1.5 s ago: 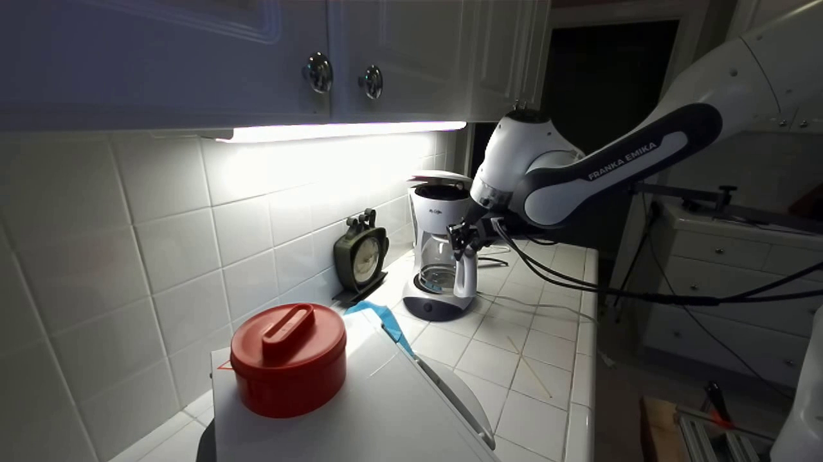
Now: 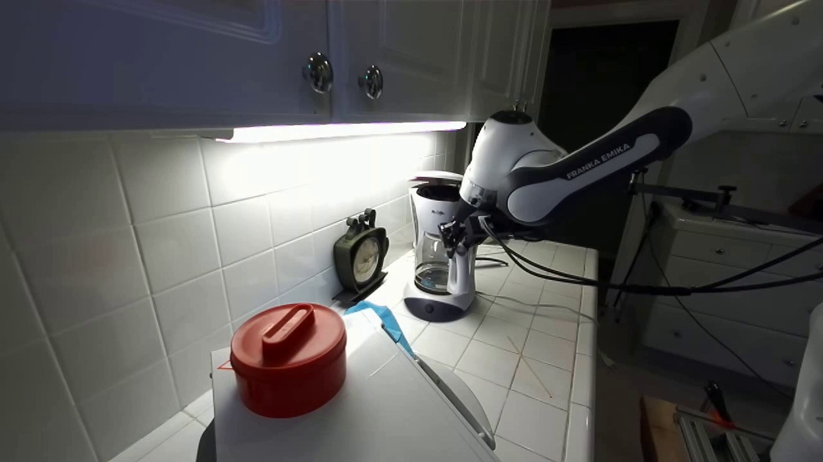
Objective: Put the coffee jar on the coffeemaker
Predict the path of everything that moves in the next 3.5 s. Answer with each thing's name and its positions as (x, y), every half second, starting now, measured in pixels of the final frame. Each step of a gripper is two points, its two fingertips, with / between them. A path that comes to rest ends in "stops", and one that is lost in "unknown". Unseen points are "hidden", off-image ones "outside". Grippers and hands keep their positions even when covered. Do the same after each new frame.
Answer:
gripper: (462, 254)/(450, 255) (462, 255)/(450, 256) (470, 252)/(444, 255) (475, 254)/(442, 259) (491, 257)/(454, 263) (505, 268)/(467, 273) (528, 273)/(494, 282) unknown

